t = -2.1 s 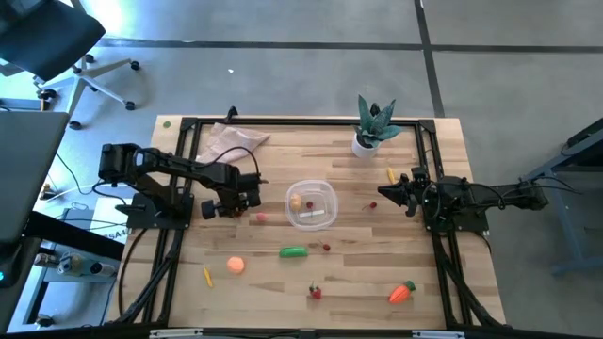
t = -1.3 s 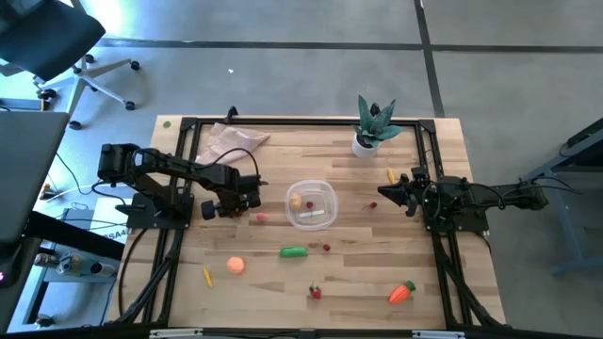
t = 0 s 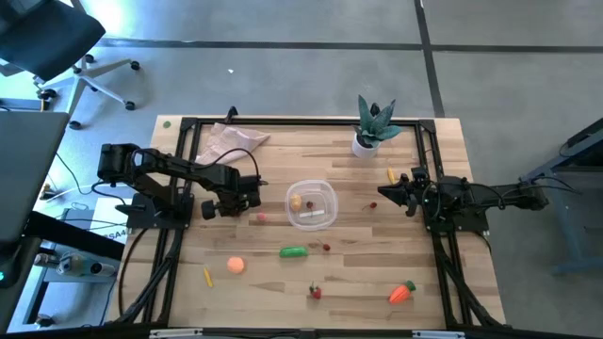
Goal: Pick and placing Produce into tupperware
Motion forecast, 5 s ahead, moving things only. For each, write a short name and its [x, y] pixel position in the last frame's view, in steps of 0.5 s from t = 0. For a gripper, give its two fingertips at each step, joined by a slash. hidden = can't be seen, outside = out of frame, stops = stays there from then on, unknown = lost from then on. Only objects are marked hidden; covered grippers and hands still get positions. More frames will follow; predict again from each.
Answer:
robot's left gripper: [233, 214]/[237, 213] [237, 206]/[240, 205] [276, 180]/[279, 179] [310, 191]/[313, 190] [308, 199]/[311, 199] [307, 198]/[311, 198] [307, 197]/[311, 197] [304, 197]/[311, 196] [306, 194]/[314, 193] [264, 189]/[271, 187] [258, 205]/[262, 200]

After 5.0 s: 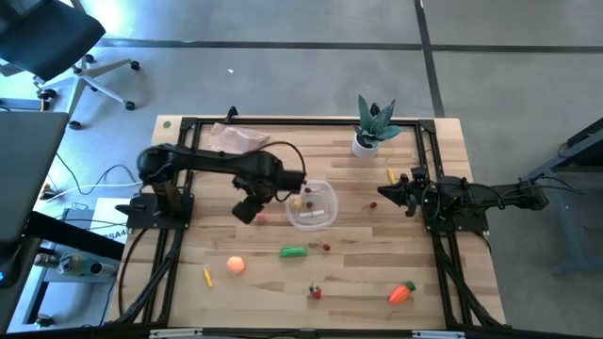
robot's left gripper: [258, 206]/[262, 201] [258, 212]/[262, 208] [258, 221]/[262, 216] [260, 219]/[264, 214] [257, 220]/[263, 213] [259, 222]/[264, 215] [257, 223]/[263, 216] [256, 219]/[262, 213] stops

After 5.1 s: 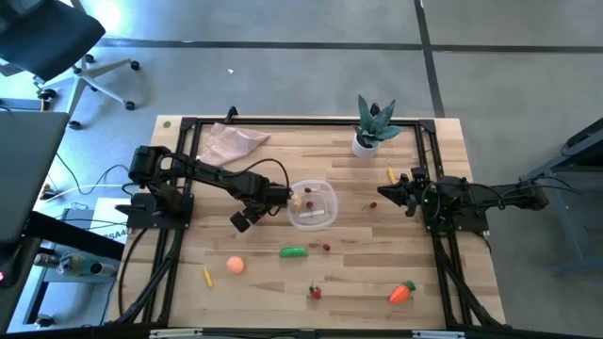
robot's left gripper: [260, 216]/[265, 212] [287, 197]/[293, 193] [298, 211]/[304, 209] [297, 219]/[303, 218] [298, 220]/[304, 218] [297, 220]/[305, 217] [298, 213]/[306, 211] [278, 202]/[287, 201] [250, 216]/[258, 214] [217, 237]/[225, 233] [232, 261]/[237, 254]

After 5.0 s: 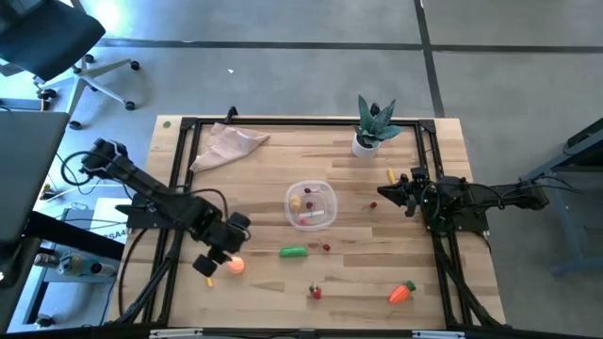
robot's left gripper: [231, 260]/[237, 253] [232, 262]/[240, 254] [230, 264]/[235, 258] [224, 268]/[237, 251] [224, 273]/[240, 253] [226, 277]/[242, 257] [229, 277]/[244, 257] [231, 274]/[243, 259] [231, 274]/[240, 263] [230, 274]/[240, 262] [226, 265]/[239, 257]

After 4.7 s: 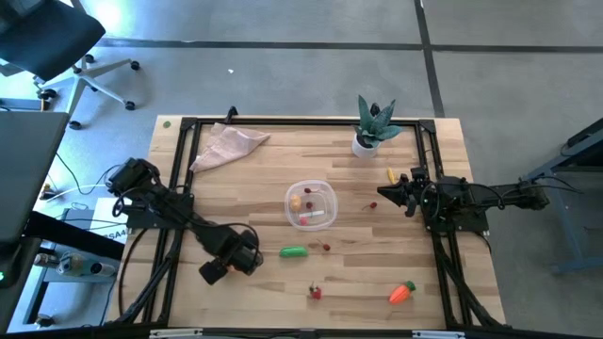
robot's left gripper: [227, 269]/[239, 259] [225, 262]/[238, 256] [226, 266]/[240, 256] [227, 273]/[241, 255] [221, 275]/[237, 257] [213, 269]/[231, 252] [217, 271]/[234, 254] [213, 278]/[233, 263] [213, 273]/[232, 257] [210, 271]/[228, 254] [209, 264]/[231, 254]

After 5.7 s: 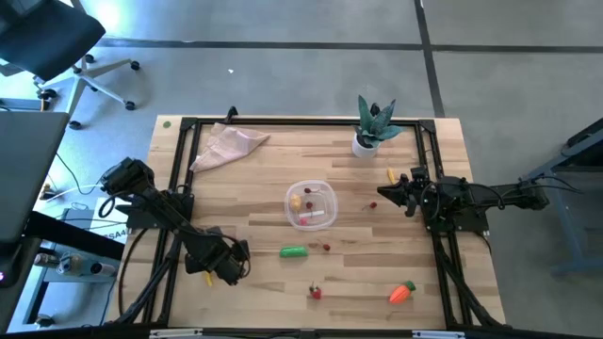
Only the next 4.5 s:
robot's left gripper: [211, 263]/[234, 258] [210, 263]/[232, 259] [214, 263]/[232, 260] [218, 263]/[232, 261] [219, 262]/[232, 260] [220, 260]/[234, 258] [237, 236]/[251, 234] [280, 201]/[294, 201] [304, 201]/[317, 205] [306, 211]/[319, 215]

